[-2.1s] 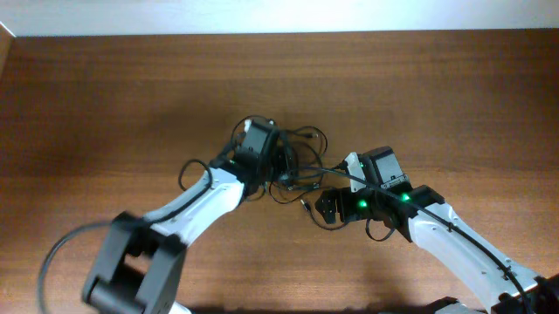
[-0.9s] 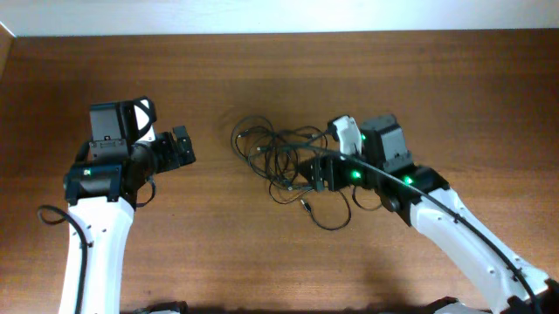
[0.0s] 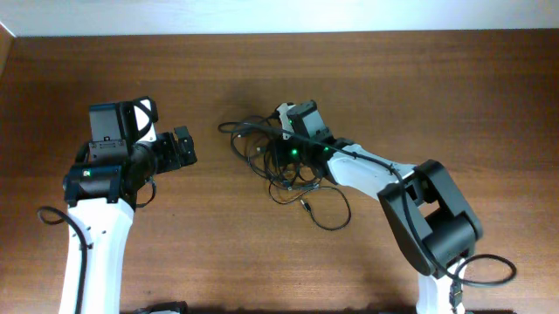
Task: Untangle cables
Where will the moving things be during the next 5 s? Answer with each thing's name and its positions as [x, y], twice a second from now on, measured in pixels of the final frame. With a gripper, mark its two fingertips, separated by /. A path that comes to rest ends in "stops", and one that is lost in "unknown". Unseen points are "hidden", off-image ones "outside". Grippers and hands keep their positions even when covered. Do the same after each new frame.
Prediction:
thin black cable: [281, 155] [286, 157] [295, 155] [320, 153] [369, 179] [363, 178] [363, 178] [347, 155] [310, 153] [316, 181] [325, 192]
black cable with large plug: [293, 179] [298, 187] [304, 191] [297, 191] [246, 191] [246, 190] [246, 190] [291, 155] [299, 156] [268, 194] [266, 208]
black cable with white tag: [275, 157] [278, 169] [285, 174] [283, 171] [235, 172] [236, 172] [236, 173] [275, 153] [286, 149] [260, 166] [257, 177]
robot's left gripper: [149, 153]/[192, 141] [149, 153]/[192, 141] [218, 148]/[251, 142] [261, 176]/[276, 170] [193, 184]/[193, 184] [203, 179]/[222, 176] [198, 179]/[227, 174] [213, 174]/[213, 174] [231, 158]/[255, 146] [249, 161]/[274, 147] [254, 210]/[267, 200]
robot's right gripper: [268, 144]/[268, 144] [325, 115]/[325, 114] [314, 125]/[314, 125] [376, 56]/[377, 56] [525, 78]/[525, 78] [332, 135]/[347, 132] [273, 143]/[291, 120] [304, 104]/[304, 104] [309, 92]/[310, 92] [337, 135]/[337, 135] [342, 143]/[342, 143]

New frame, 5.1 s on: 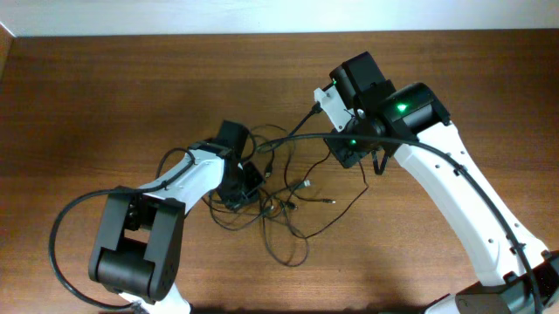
thin black cable: [325, 194] [342, 189] [360, 184] [377, 179] hidden [535, 124] [514, 131] [517, 74] [514, 92] stops
black cable with large plug: [266, 209] [259, 201] [252, 193] [245, 185] stops
black cable with white tag: [258, 179] [254, 170] [250, 161] [246, 153] stops
robot's left gripper: [259, 201]/[259, 201] [195, 168]/[195, 168] [196, 169]/[196, 169] [186, 179]/[210, 151] [186, 180]/[210, 151] [186, 180]/[210, 151] [186, 180]/[210, 151] [186, 180]/[210, 152] [186, 180]/[210, 152] [186, 180]/[210, 152] [191, 177]/[218, 153]
robot's right gripper: [342, 143]/[342, 143] [448, 106]/[448, 106] [467, 134]/[467, 134] [433, 134]/[433, 134] outside outside outside [548, 64]/[548, 64] [523, 74]/outside [349, 113]/[382, 121] [270, 181]/[300, 182]

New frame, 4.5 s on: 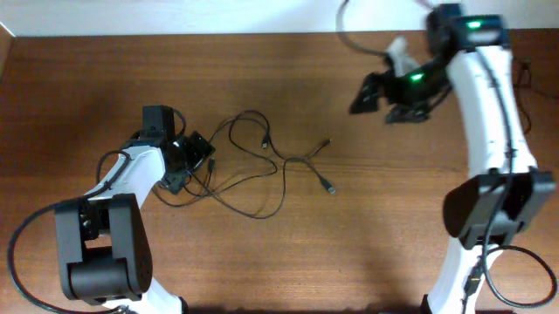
black cable with large plug: [246, 185] [246, 185] [257, 177] [285, 165] [321, 159] [351, 184] [363, 215] [370, 222] [391, 216] [444, 205] [497, 194]
black cable with white tag: [246, 153] [246, 153] [253, 153] [266, 154] [280, 155] stops
robot's left gripper: [186, 180]/[210, 152] [191, 177]/[218, 153] [191, 152]/[191, 152] [229, 160]/[260, 154] [239, 157]/[239, 157] [237, 157]/[238, 157] [235, 157]/[238, 157] [234, 157]/[240, 156] [233, 158]/[240, 157] [233, 159]/[238, 158] [232, 160]/[243, 158]
robot's right gripper: [349, 113]/[382, 121] [270, 181]/[300, 182] [298, 188]/[298, 188] [343, 136]/[343, 136] [408, 84]/[409, 84] [400, 154]/[400, 154] [340, 220]/[348, 219] [330, 213]/[349, 206] [394, 184]/[394, 184] outside [556, 166]/outside

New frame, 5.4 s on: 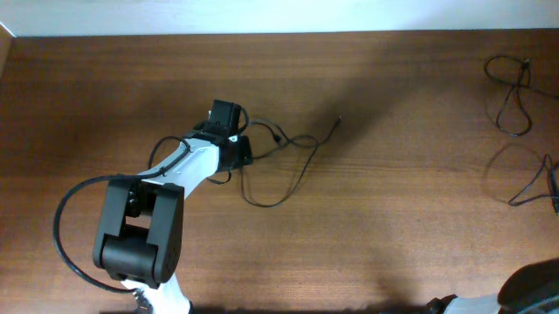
black cable with white tag: [283, 157] [313, 156] [315, 158] [321, 158] [342, 130] [369, 108] [394, 97] [409, 90] stops
robot's left gripper: [240, 157]/[240, 157] [260, 139]/[294, 134] [155, 162]/[191, 140] [138, 171]/[173, 146] stops
robot's right gripper: outside [417, 93]/[462, 104] [282, 165]/[310, 142] [287, 163]/[287, 162] [351, 94]/[351, 94] [450, 47]/[450, 47] [397, 85]/[435, 79] outside [468, 52]/[549, 40] [553, 237]/outside outside

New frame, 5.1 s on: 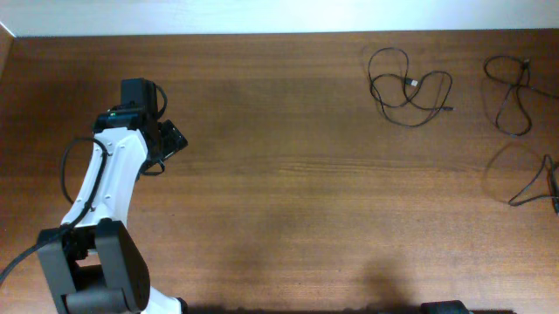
robot's left gripper: [138, 171]/[173, 146] [138, 171]/[173, 146] [138, 171]/[173, 146] [138, 171]/[173, 146] [138, 171]/[173, 146] [138, 171]/[173, 146] [138, 171]/[173, 146] [138, 171]/[173, 146] [138, 171]/[173, 146] [136, 153]/[175, 131] [125, 171]/[178, 162]
robot's right gripper: outside [442, 202]/[513, 191] [410, 194]/[466, 182] [417, 189]/[471, 183] [405, 189]/[455, 183] stops

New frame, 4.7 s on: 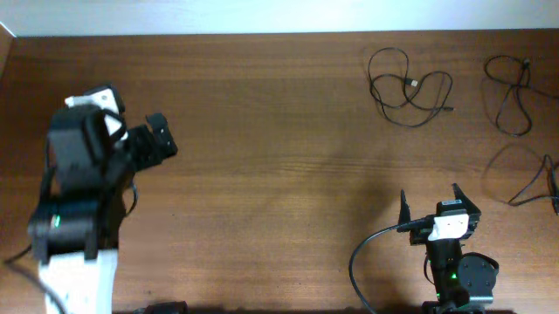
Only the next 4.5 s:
robot's left gripper: [117, 138]/[167, 122] [132, 191]/[183, 181] [138, 206]/[192, 209] [155, 178]/[208, 191] [167, 187]/[214, 196] stops

